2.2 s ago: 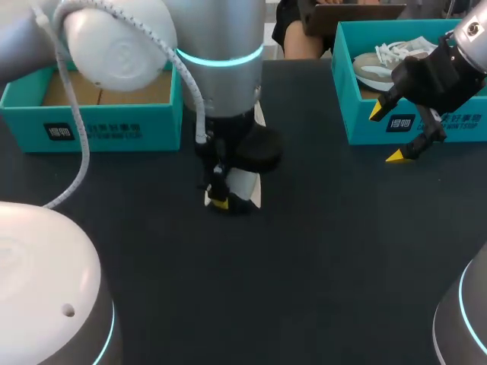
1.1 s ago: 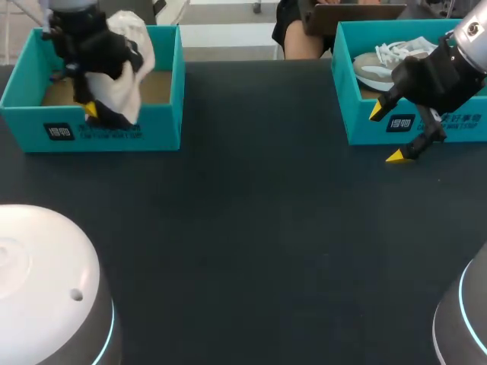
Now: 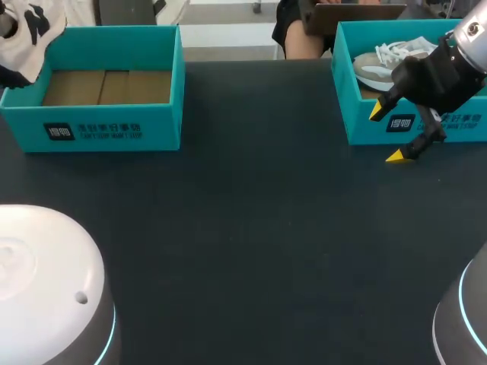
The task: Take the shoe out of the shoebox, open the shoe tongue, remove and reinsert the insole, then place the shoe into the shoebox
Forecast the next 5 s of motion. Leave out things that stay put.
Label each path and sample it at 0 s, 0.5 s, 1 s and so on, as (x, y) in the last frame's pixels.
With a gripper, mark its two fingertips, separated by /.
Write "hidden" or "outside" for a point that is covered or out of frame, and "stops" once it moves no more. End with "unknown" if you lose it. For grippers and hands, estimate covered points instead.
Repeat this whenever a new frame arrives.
white sneaker with black N logo: (24, 29) (25, 28) (28, 22) (35, 21) (43, 25) (55, 37) (57, 56) (65, 56) (74, 57) (83, 69) (90, 81)
robot's left gripper: outside outside outside (7, 58)/(1, 61) outside outside outside outside (8, 55)/(2, 52) (23, 69)/(17, 66) (32, 84)/(26, 81)

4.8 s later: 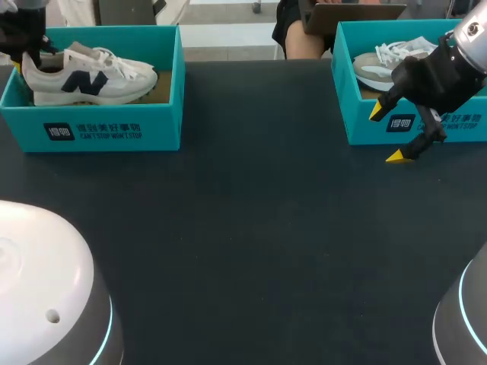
white sneaker with black N logo: (89, 78) (92, 87) (95, 97) (96, 101) stops
robot's left gripper: (30, 78)/(24, 76) (34, 91)/(28, 88) (38, 107)/(32, 104) (43, 117)/(33, 113) (56, 107)/(25, 95) (39, 83)/(4, 76) (33, 81)/outside stops
robot's right gripper: (389, 164)/(373, 126) (389, 164)/(373, 126) (389, 164)/(373, 126) (389, 164)/(373, 126) (389, 164)/(373, 126) (389, 164)/(373, 126) (410, 123)/(411, 90) (407, 105)/(425, 83) (421, 73)/(452, 59) (419, 50)/(453, 40) (427, 51)/(465, 47)

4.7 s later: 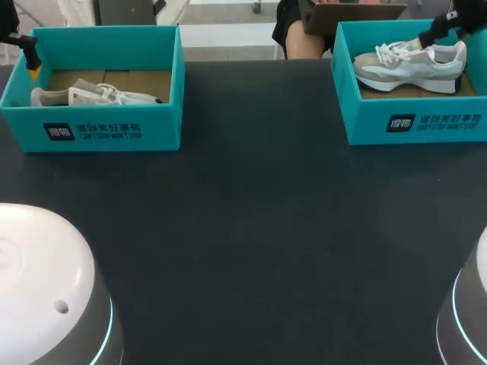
beige and white sneaker: (411, 66) (411, 66) (411, 66) (411, 66) (411, 66) (410, 66) (412, 54) (412, 40) (411, 26) (397, 36) (384, 47)
robot's right gripper: (420, 51)/(454, 40) (437, 46)/(475, 45) (447, 44)/(484, 47) (450, 52)/(477, 55) (452, 59)/(472, 61) (451, 67)/(464, 68) (460, 65)/(464, 65) (471, 37)/(476, 37) (474, 26)/(479, 25) (457, 35)/(463, 34) (458, 42)/(464, 40)

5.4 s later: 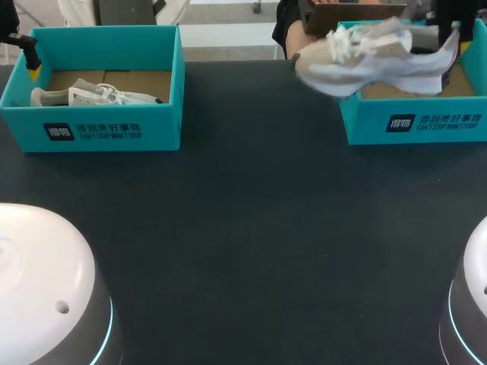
beige and white sneaker: (379, 59) (336, 100) (305, 138) (285, 164) (273, 182) (261, 199) (259, 209) (256, 219) (254, 227) stops
robot's right gripper: (450, 57)/(456, 56) (410, 104)/(415, 103) (384, 143)/(390, 142) (368, 154)/(374, 153) (364, 158)/(370, 157) (338, 202)/(343, 202) (331, 222)/(335, 221) (324, 228)/(328, 227) (309, 225)/(335, 220) (294, 207)/(334, 185) (293, 205)/(327, 176)

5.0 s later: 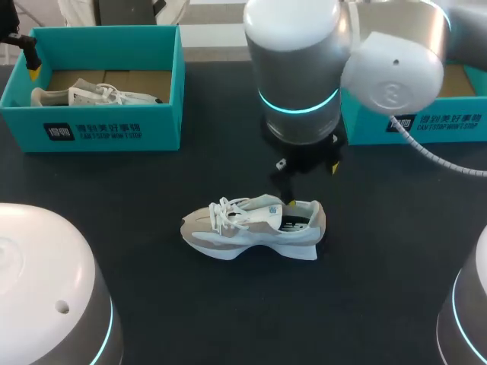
robot's right gripper: (293, 205)/(327, 176) (318, 211)/(333, 174) (338, 224)/(334, 186) (349, 225)/(338, 189) (353, 239)/(347, 203) (361, 248)/(357, 212) (359, 247)/(354, 212) (349, 245)/(347, 211) (326, 246)/(325, 212) (306, 251)/(305, 217) (292, 255)/(290, 222)

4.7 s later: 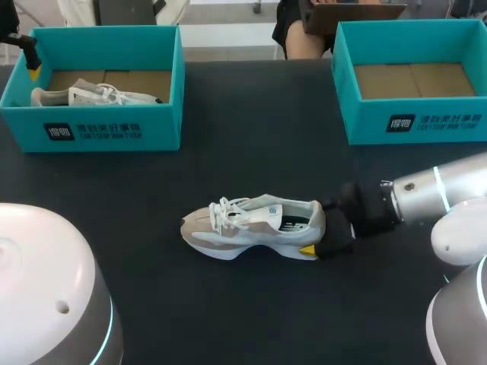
robot's left gripper: (33, 81)/outside (33, 81)/outside (33, 81)/outside (33, 81)/outside (55, 77)/(12, 79) (56, 79)/(18, 90) (95, 90)/(73, 110) (106, 102)/(106, 123) (104, 103)/(111, 121) (132, 118)/(161, 130) (185, 148)/(224, 150)
robot's right gripper: (300, 254)/(299, 220) (290, 253)/(289, 223) stops

